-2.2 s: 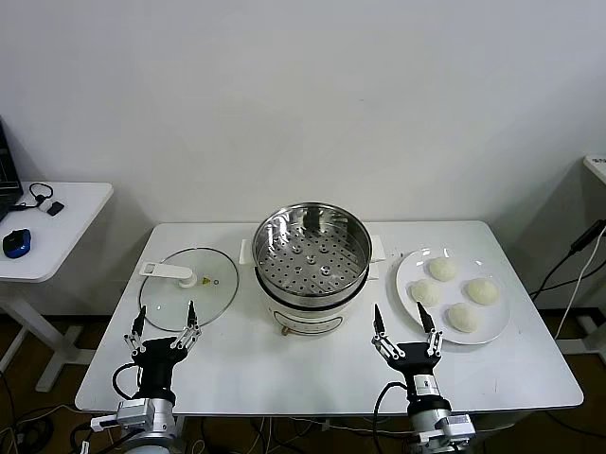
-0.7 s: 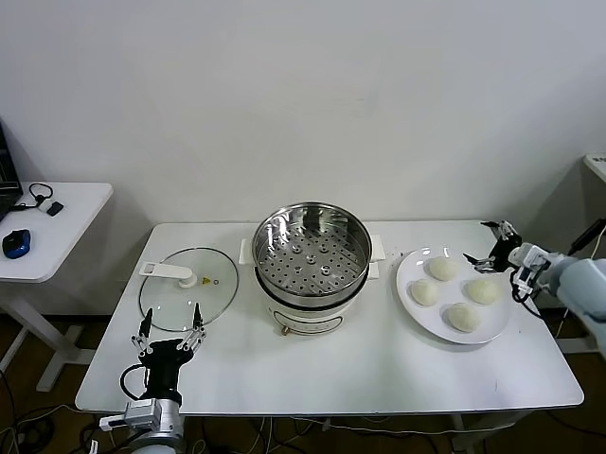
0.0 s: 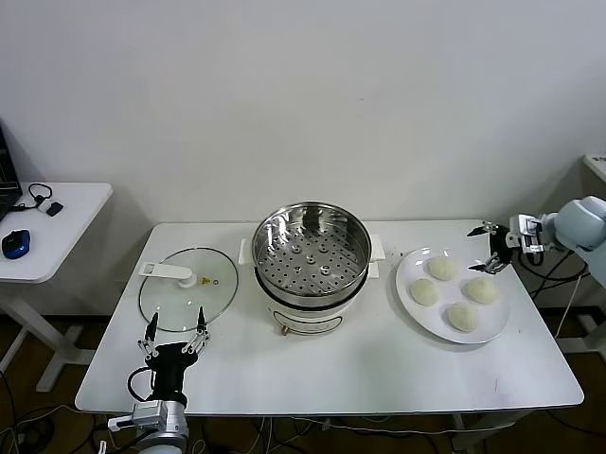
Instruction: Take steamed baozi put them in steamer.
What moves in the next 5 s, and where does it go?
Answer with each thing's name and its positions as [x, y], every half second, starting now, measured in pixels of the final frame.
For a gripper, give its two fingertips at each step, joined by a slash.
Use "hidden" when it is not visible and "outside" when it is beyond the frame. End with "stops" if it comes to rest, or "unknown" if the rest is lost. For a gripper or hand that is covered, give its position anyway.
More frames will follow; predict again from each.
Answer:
white baozi: [442, 268] [442, 268] [442, 268] [442, 268] [440, 267] [431, 247] [423, 228] [414, 209] [349, 189] [309, 211] [307, 227]
left gripper: [156, 312]/[202, 306] [153, 316]/[198, 310] [150, 318]/[194, 311] [147, 320]/[191, 313] [146, 322]/[189, 315] [146, 320]/[189, 313] [145, 318]/[189, 311] [145, 317]/[189, 309] [145, 317]/[189, 310] [141, 318]/[185, 310] [139, 319]/[183, 310]
right gripper: [469, 268]/[467, 236] [466, 267]/[457, 237] [457, 271]/[447, 245] [453, 280]/[443, 253] [446, 278]/[438, 252] [437, 258]/[428, 234] [428, 238]/[418, 217] [419, 219]/[408, 200] [361, 197]/[340, 180] [324, 214]/[297, 202] [322, 228]/[295, 218]

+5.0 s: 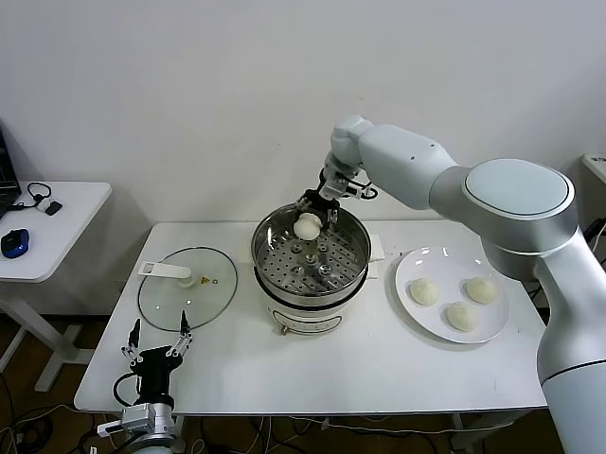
white baozi: [424, 291] [424, 291] [424, 291] [424, 291] [424, 291] [424, 291] [424, 291] [424, 291] [424, 291] [424, 291] [419, 277]
right gripper: [322, 228]/[295, 218] [326, 226]/[297, 214] [330, 224]/[298, 210] [346, 228]/[316, 210] [381, 240]/[358, 217] [415, 252]/[401, 224] [426, 273]/[414, 244] [431, 296]/[420, 268] [432, 304]/[421, 275] [430, 303]/[421, 278] [425, 288]/[418, 264]

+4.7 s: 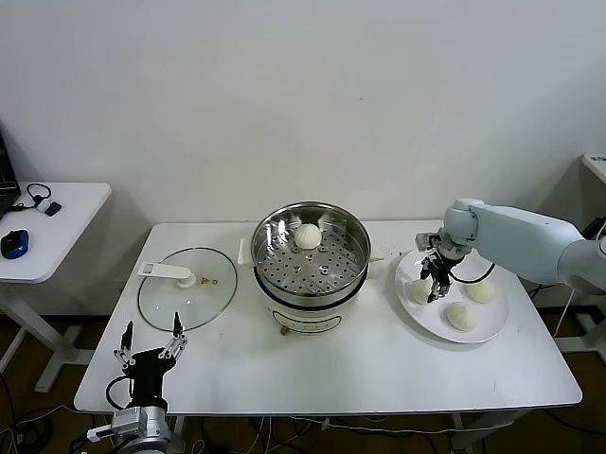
white baozi: [423, 290] [417, 268] [393, 240] [340, 219] [300, 240] [285, 250] [280, 254] stops
right gripper: [428, 302]/[421, 278] [423, 279]/[415, 255] [402, 250]/[393, 225] [349, 229]/[340, 204] [309, 249]/[301, 225] [292, 260]/[285, 235] [288, 262]/[279, 234] [333, 267]/[321, 238] [389, 274]/[374, 244] [445, 280]/[427, 250] [461, 304]/[444, 273]

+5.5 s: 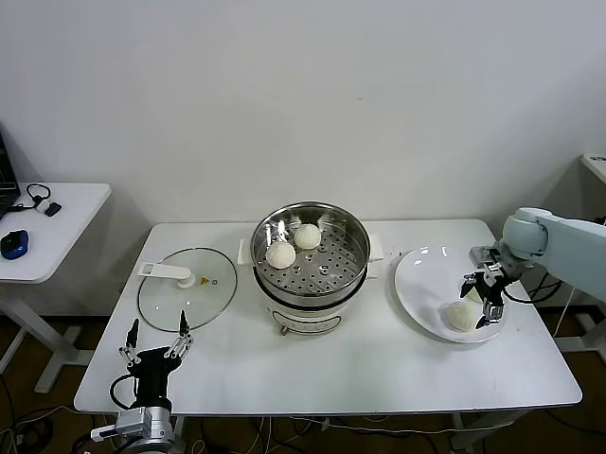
white baozi: [462, 317] [462, 316] [461, 315] [448, 296] [432, 272] [379, 222] [358, 242] [336, 261] [315, 280] [307, 279] [302, 280]
left gripper: [137, 319]/[183, 310] [136, 318]/[182, 309] [136, 317]/[181, 309] [135, 316]/[181, 308] [135, 315]/[182, 306] [133, 313]/[180, 305] [130, 314]/[177, 305] [128, 315]/[174, 305] stops
right gripper: [476, 328]/[461, 297] [472, 328]/[460, 299] [469, 327]/[459, 301] [456, 307]/[445, 282] [440, 281]/[429, 258] [390, 229]/[374, 208] [369, 245]/[351, 230] [348, 262]/[328, 251] [328, 278]/[305, 272] [328, 280]/[293, 270] [350, 262]/[312, 253]

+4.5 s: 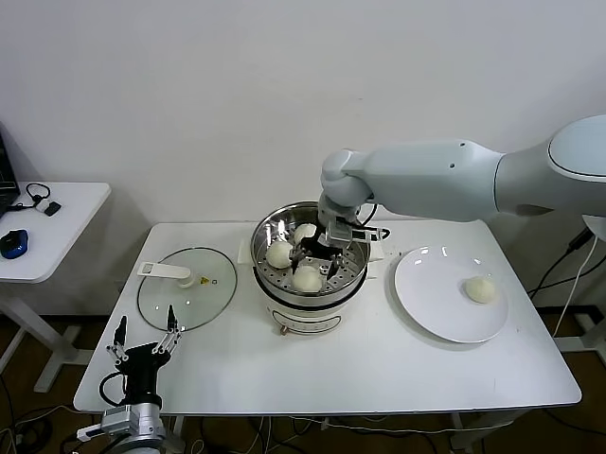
white baozi: [481, 289] [481, 289] [481, 289] [481, 289] [481, 289] [481, 289] [480, 289] [474, 276] [438, 242] [388, 216] [347, 224]
left gripper: [125, 315]/[170, 305] [125, 314]/[171, 304] [127, 312]/[173, 302] [128, 318]/[174, 308] [131, 324]/[177, 316] [130, 324]/[176, 316] [129, 322]/[176, 315] [129, 320]/[176, 313] [132, 318]/[179, 311] stops
right gripper: [328, 280]/[293, 270] [350, 262]/[312, 253] [432, 248]/[396, 230] [487, 269]/[460, 242] [504, 289]/[482, 262] [495, 300]/[477, 272] [490, 298]/[477, 275] [483, 284]/[472, 263] [448, 250]/[437, 228] [397, 226]/[387, 202] [355, 236]/[348, 210]

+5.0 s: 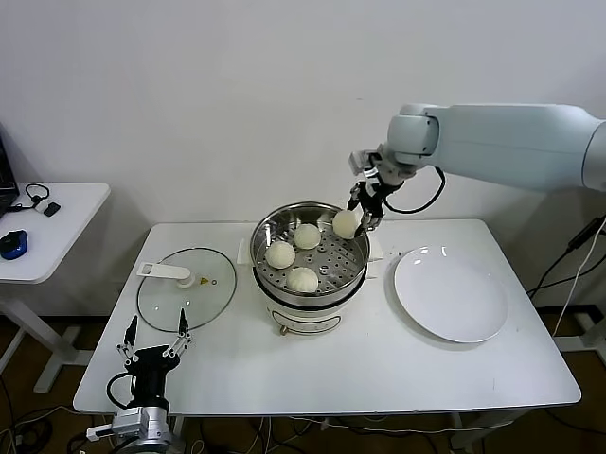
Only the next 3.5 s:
white baozi: [347, 224] [336, 246] [338, 257] stops
right gripper: [355, 236]/[348, 210] [345, 257]/[339, 232] [347, 270]/[338, 236] [351, 255]/[343, 225] [353, 238]/[360, 208] [354, 220]/[377, 191] [373, 215]/[409, 194] [399, 263]/[439, 253]

